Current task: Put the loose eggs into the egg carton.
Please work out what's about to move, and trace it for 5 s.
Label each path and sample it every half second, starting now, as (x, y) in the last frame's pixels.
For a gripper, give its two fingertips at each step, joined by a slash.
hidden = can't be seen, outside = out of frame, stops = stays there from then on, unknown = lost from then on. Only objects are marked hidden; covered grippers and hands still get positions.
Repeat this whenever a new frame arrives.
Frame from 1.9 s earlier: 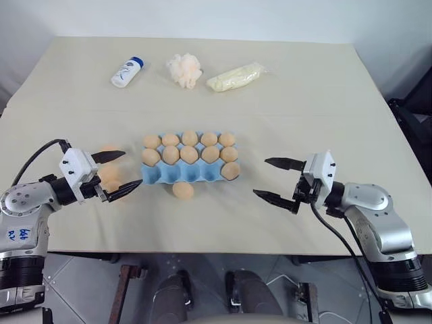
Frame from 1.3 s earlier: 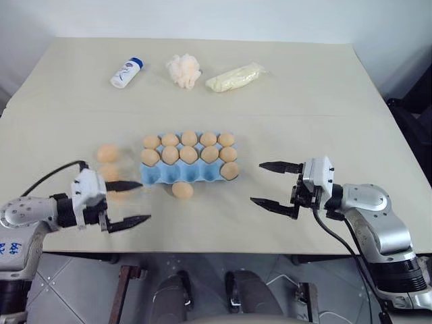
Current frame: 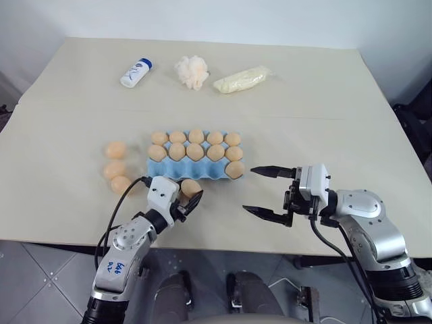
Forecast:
brown egg: (191, 188) (193, 193) (215, 169) stops
brown egg: (121, 186) (122, 185) (124, 184) (124, 184) (121, 185) (119, 186) (128, 181) (151, 170) (173, 158) (189, 158) (193, 163)
brown egg: (114, 170) (115, 170) (117, 169) (117, 169) (114, 170) (113, 170) (110, 169) (106, 165) (102, 161) stops
left gripper: (184, 180)/(203, 190) (188, 183)/(204, 197) (209, 158)/(223, 176) (195, 151)/(209, 176) (129, 157)/(148, 183) (92, 174)/(116, 195) (114, 169)/(138, 186) (144, 158)/(164, 175) (174, 148)/(189, 165) (164, 152)/(182, 168) (123, 167)/(147, 181)
right gripper: (250, 169)/(242, 206) (252, 169)/(242, 204) (257, 167)/(245, 200) (271, 168)/(255, 199) (268, 166)/(254, 197) (257, 162)/(246, 196) (254, 161)/(243, 194) (257, 160)/(244, 193) (261, 159)/(245, 191) (261, 161)/(246, 192) (258, 163)/(244, 195)

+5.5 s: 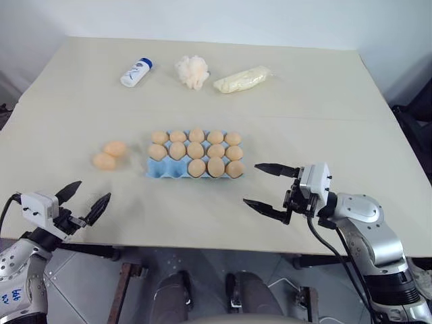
brown egg: (105, 161) (103, 162) (101, 164) (139, 165) (171, 167) (173, 169) stops
brown egg: (115, 149) (115, 150) (113, 150) (113, 150) (113, 150) (113, 150) (113, 150) (113, 149) (114, 149) (122, 154) (140, 162)
left gripper: (82, 181)/(111, 193) (87, 163)/(114, 170) (100, 154)/(119, 158) (143, 154)/(156, 164) (178, 155)/(186, 172) (141, 163)/(155, 187) (73, 174)/(101, 182) (94, 142)/(121, 149) (109, 136)/(131, 142) (117, 145)/(135, 152) (136, 149)/(151, 165)

